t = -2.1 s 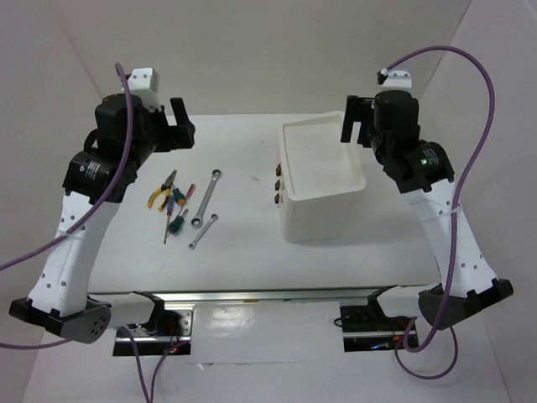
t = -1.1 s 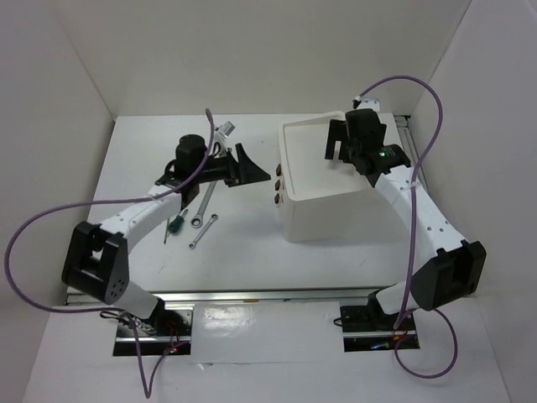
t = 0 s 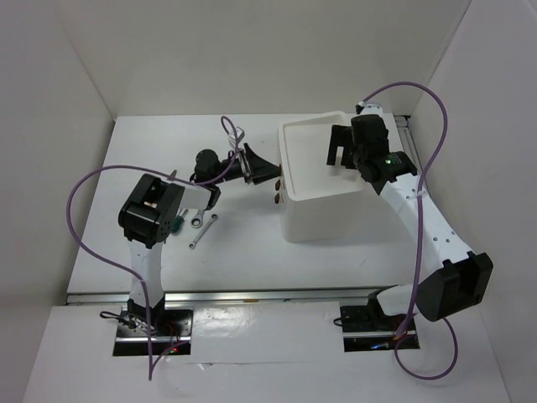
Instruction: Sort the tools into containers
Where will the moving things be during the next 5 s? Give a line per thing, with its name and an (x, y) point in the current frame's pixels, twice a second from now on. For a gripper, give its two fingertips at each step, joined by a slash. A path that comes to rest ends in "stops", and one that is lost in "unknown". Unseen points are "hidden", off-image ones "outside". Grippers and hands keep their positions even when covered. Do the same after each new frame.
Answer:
top white drawer: (312, 167) (304, 168) (282, 170) (276, 170) stops
stubby green screwdriver with orange cap: hidden hidden (177, 195) (177, 195) (177, 195) (177, 195) (177, 195) (183, 172) (216, 126) (266, 174) (258, 191)
robot's left gripper: (279, 174)/(280, 169) (280, 170)/(280, 170) (234, 161)/(234, 161) (194, 146)/(209, 132) (171, 198)/(189, 186) (171, 207)/(188, 196) (176, 206)/(184, 201) (173, 195)/(180, 190) (216, 141)/(225, 138) (249, 165)/(272, 162) (160, 188)/(185, 173)

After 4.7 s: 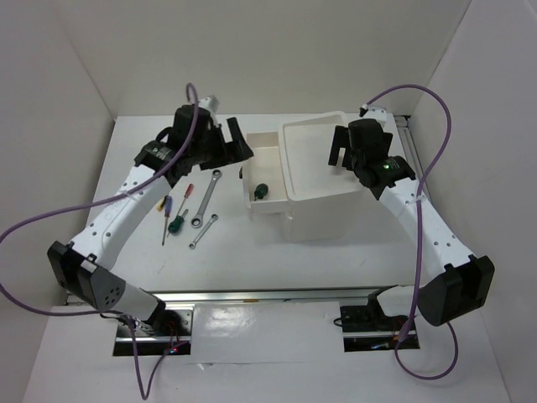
top white drawer: (276, 170) (276, 170) (276, 170) (276, 170) (276, 170) (276, 170) (276, 170) (276, 170) (276, 170) (312, 167) (312, 167)
stubby green screwdriver: (177, 222) (177, 222) (177, 223) (178, 224) (186, 211) (218, 160) (267, 146) (277, 159) (282, 169) hidden hidden
robot's left gripper: (225, 159)/(250, 153) (161, 221)/(185, 207) (167, 219)/(187, 209) (170, 225)/(187, 218) (174, 230)/(181, 227) (178, 172)/(187, 168) (267, 154)/(276, 151) (225, 145)/(243, 139) (221, 178)/(221, 178) (275, 163)/(275, 163) (258, 164)/(281, 164)

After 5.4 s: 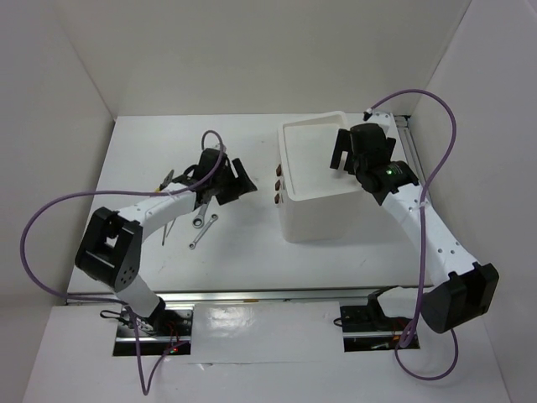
middle white drawer: (310, 183) (310, 183) (310, 183) (310, 183) (310, 183) (299, 184) (276, 186) stops
red-handled screwdriver: (182, 206) (182, 206) (182, 206) (182, 206) (182, 206) (182, 206) hidden (182, 206) (182, 206) (188, 205) (193, 202)
robot's left gripper: (239, 197)/(256, 188) (266, 196)/(272, 186) (274, 192)/(275, 183) (276, 190)/(276, 181) (277, 186)/(277, 185) (264, 176)/(264, 176) (226, 180)/(228, 165) (178, 158)/(196, 141) (174, 190)/(196, 182) (181, 194)/(195, 189) (189, 190)/(189, 190)

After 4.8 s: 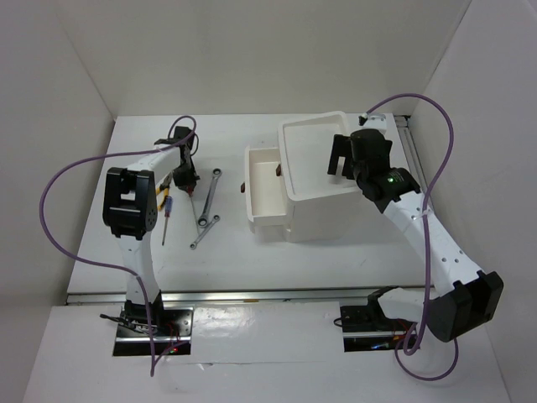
red-handled screwdriver: (193, 204) (192, 201) (215, 163) (260, 176) (255, 187) stops
blue-handled screwdriver: (166, 218) (166, 218) (166, 218) (166, 218) (166, 218) (166, 218) (166, 218) (167, 218) (178, 215) (216, 168) (263, 181)
yellow-handled pliers: (161, 191) (161, 191) (161, 191) (161, 191) (161, 191) (161, 191) (161, 191) (160, 191) hidden (148, 185) (147, 185)
robot's left gripper: (189, 191)/(190, 191) (189, 189)/(189, 189) (213, 132)/(213, 132) (262, 149)/(262, 149) (221, 153)/(243, 141) (154, 208)/(175, 197) (158, 214)/(177, 206) (160, 217)/(175, 211) (174, 213)/(174, 213) (215, 159)/(215, 159) (258, 164)/(273, 159)

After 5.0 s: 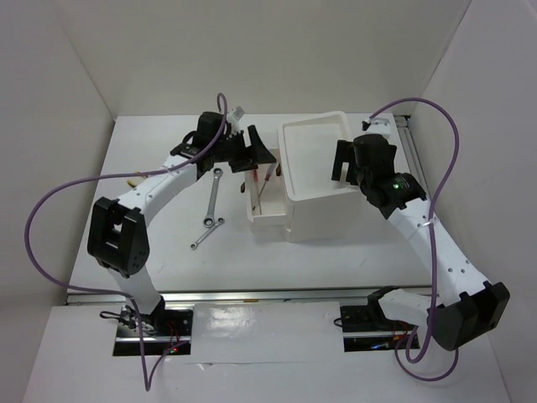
middle white drawer: (276, 186) (276, 186) (284, 186) (308, 183) stops
blue-handled screwdriver: (265, 181) (269, 192) (272, 192) hidden hidden hidden hidden hidden hidden hidden hidden
robot's left gripper: (258, 166)/(274, 159) (206, 165)/(227, 154) (242, 185)/(249, 182) (272, 183)/(280, 181) (260, 204)/(274, 194) (272, 209)/(279, 198) (273, 204)/(276, 194) (270, 201)/(273, 191) (276, 202)/(277, 194) (277, 199)/(277, 199) (268, 198)/(268, 198)

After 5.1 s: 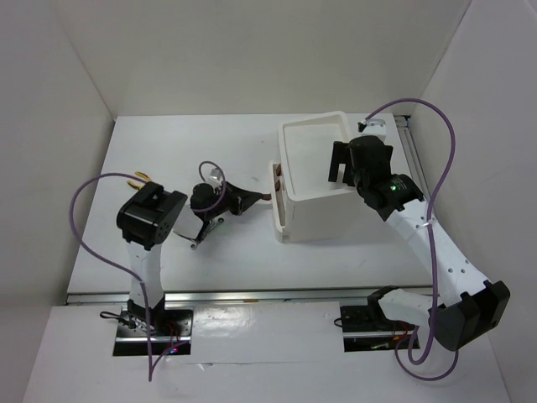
bottom white drawer: (300, 199) (269, 202) stops
large silver wrench: (213, 197) (213, 197) (213, 197) (213, 197) (212, 197) (211, 197) (210, 198) (205, 198) (218, 181) (253, 172) (260, 190)
robot's left gripper: (261, 195)/(261, 195) (226, 194)/(226, 194) (200, 172)/(213, 157) (204, 194)/(224, 188) (201, 194)/(217, 192) (204, 194)/(216, 192) (209, 193)/(210, 193) (201, 193)/(202, 193) (217, 174)/(218, 174) (259, 163)/(260, 163) (263, 185)/(264, 186)
robot's right gripper: (336, 168)/(368, 170) (335, 168)/(367, 170) (334, 168)/(366, 170) (331, 166)/(363, 168) (336, 167)/(368, 169) (341, 166)/(374, 169) (347, 162)/(382, 166) stops

